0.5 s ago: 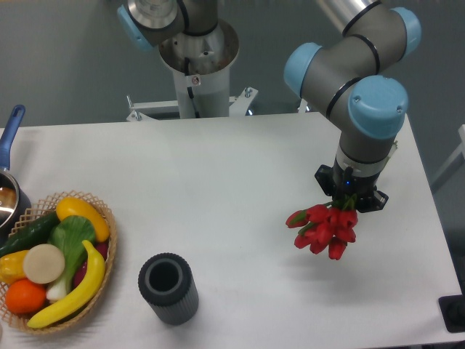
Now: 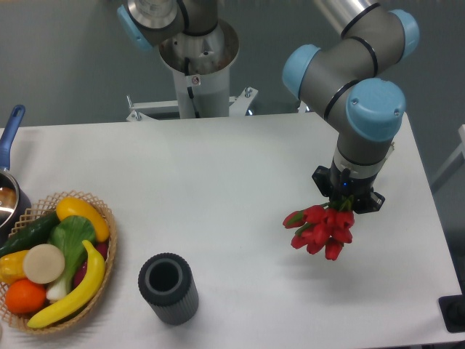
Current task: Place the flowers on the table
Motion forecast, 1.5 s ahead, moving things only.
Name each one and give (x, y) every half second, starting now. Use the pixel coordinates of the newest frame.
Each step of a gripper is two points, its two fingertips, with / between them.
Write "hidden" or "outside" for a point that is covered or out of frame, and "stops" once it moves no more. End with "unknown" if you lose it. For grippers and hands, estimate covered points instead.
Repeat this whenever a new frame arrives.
red tulip bouquet: (331, 217) (315, 224) (305, 238) (303, 254)
gripper: (342, 210)/(338, 208) (324, 221)/(318, 217) (331, 236)/(295, 214) (338, 234)/(301, 214)

